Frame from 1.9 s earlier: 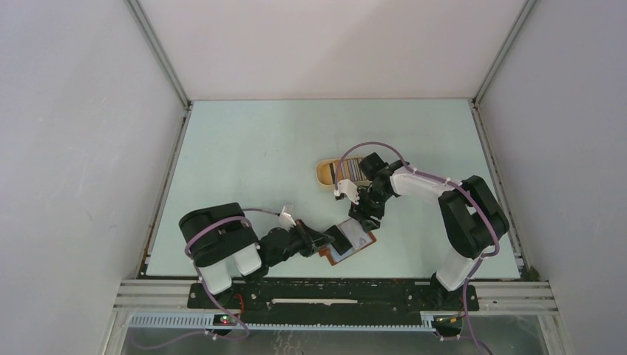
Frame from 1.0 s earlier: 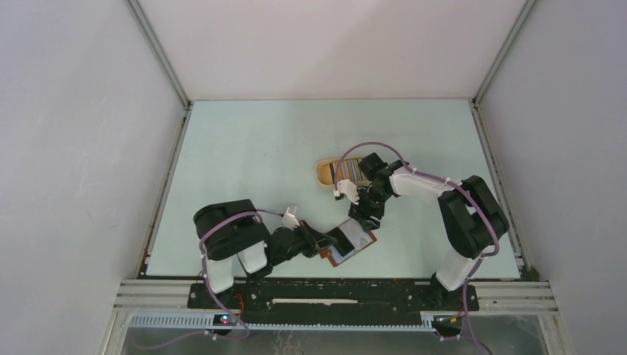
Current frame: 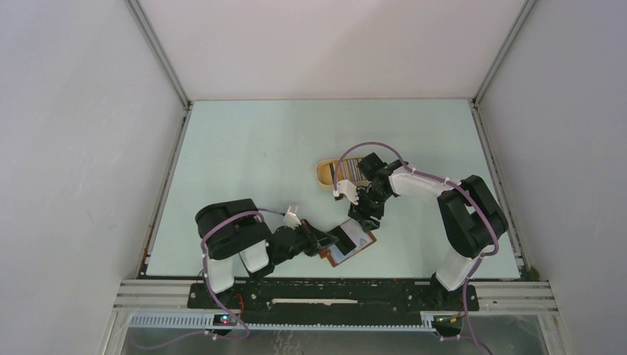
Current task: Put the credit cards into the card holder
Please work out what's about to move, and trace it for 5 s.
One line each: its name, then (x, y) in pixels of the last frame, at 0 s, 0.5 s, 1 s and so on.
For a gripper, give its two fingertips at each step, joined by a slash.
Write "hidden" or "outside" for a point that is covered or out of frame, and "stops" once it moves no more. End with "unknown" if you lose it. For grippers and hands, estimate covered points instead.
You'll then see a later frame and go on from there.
robot's right gripper: (365, 231)/(366, 217) (364, 231)/(366, 217) (364, 231)/(366, 217) (364, 231)/(366, 217) (364, 231)/(366, 217) (364, 231)/(366, 217) (364, 231)/(366, 217) (364, 232)/(366, 217) (362, 225)/(363, 209) (355, 244)/(354, 242) (341, 251)/(341, 251)

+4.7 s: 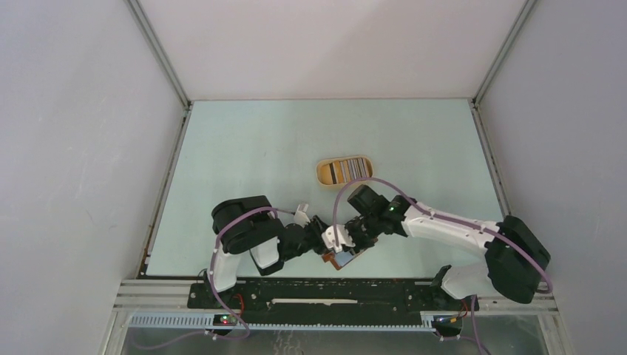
robot's left gripper: (346, 238)/(349, 234) (346, 238)/(349, 234) (346, 238)/(350, 234) (346, 237)/(350, 233) (345, 233)/(349, 229) (327, 221)/(334, 221) (301, 212)/(319, 216) (312, 210)/(329, 217) (328, 224)/(335, 226) (339, 230)/(339, 230) (322, 241)/(323, 241)
robot's right gripper: (345, 250)/(345, 250) (341, 253)/(341, 253) (346, 244)/(346, 244) (354, 236)/(354, 236) (359, 234)/(357, 231) (366, 243)/(364, 239) (368, 247)/(365, 243) (375, 230)/(374, 224) (373, 221)/(374, 216) (376, 229)/(376, 225) (368, 240)/(369, 235)

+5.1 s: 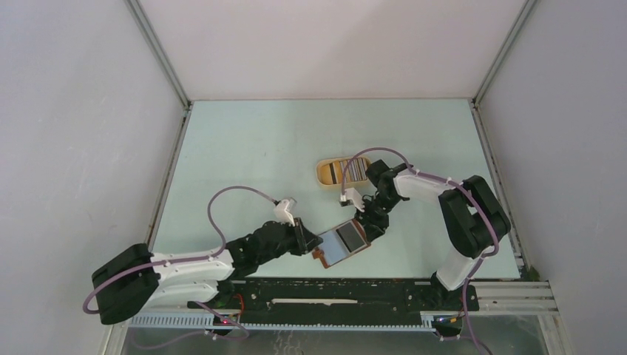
robot's left gripper: (320, 239)/(321, 239) (323, 224)/(330, 226) (329, 215)/(335, 216) (301, 181)/(317, 187) (282, 183)/(305, 189) stops
robot's right gripper: (368, 240)/(368, 235) (370, 221)/(371, 217) (374, 217)/(375, 215) (368, 193)/(378, 173) (351, 160)/(367, 153) (348, 161)/(368, 161) (349, 165)/(369, 166) (348, 164)/(369, 165) (345, 167)/(366, 169) stops

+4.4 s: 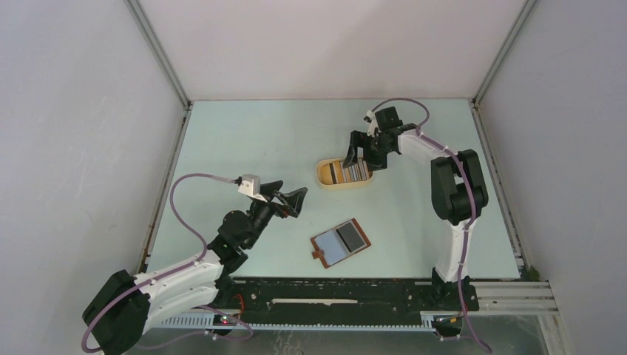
orange credit card: (367, 169) (367, 169) (367, 169) (367, 169) (367, 169) (368, 169) (369, 168) (372, 168) (374, 168) (373, 176) (362, 199)
robot's left gripper: (283, 181)/(305, 187) (283, 181)/(305, 187) (283, 181)/(305, 187) (283, 181)/(305, 187) (283, 181)/(305, 187) (283, 181)/(305, 187) (283, 181)/(304, 187) (282, 182)/(304, 188) (283, 182)/(303, 190) (296, 197)/(310, 206) (309, 235)/(321, 238)
robot's right gripper: (345, 166)/(364, 170) (345, 164)/(361, 169) (348, 163)/(362, 169) (353, 161)/(365, 167) (358, 161)/(367, 166) (365, 165)/(368, 166) (369, 167)/(369, 167) (375, 158)/(375, 158) (378, 151)/(378, 151) (379, 184)/(379, 184) (359, 216)/(359, 216)

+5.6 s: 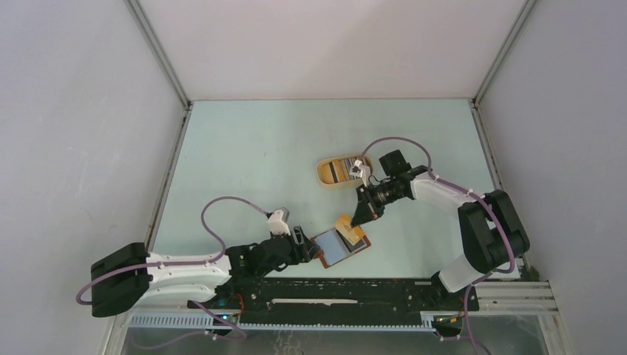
orange credit card: (349, 229) (349, 234) (349, 236) (348, 237) (348, 237) (348, 236) (348, 236) (347, 237) (346, 238) (343, 242) (340, 244)
robot's left gripper: (304, 248)/(318, 246) (309, 249)/(321, 247) (312, 249)/(323, 247) (314, 249)/(324, 247) (317, 248)/(327, 246) stops
robot's right gripper: (351, 225)/(351, 225) (350, 232)/(350, 232) (351, 232)/(351, 232) (349, 234)/(349, 234) (350, 234)/(350, 234) (349, 232)/(349, 232) (350, 232)/(350, 232) (348, 233)/(348, 233) (343, 232)/(349, 230) (341, 238)/(348, 233) (338, 242)/(344, 237)

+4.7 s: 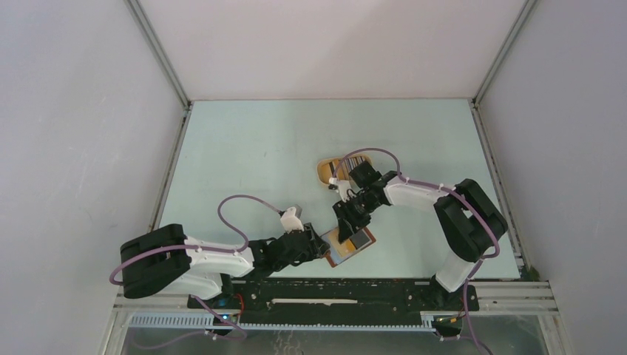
robot's left gripper: (319, 247)/(328, 245) (319, 247)/(328, 245) (318, 247)/(327, 245) (311, 241)/(323, 239) (310, 241)/(323, 242) (311, 247)/(324, 250) (310, 251)/(323, 254) (310, 252)/(322, 255) (315, 255)/(326, 257) (324, 254)/(334, 256) (327, 254)/(337, 256)
robot's right gripper: (340, 241)/(346, 236) (337, 243)/(344, 239) (334, 246)/(343, 238) (347, 234)/(350, 221) (360, 219)/(364, 205) (363, 224)/(367, 211) (366, 226)/(369, 214) (366, 232)/(371, 224) (371, 242)/(377, 236) (368, 240)/(375, 236) (364, 227)/(370, 227)

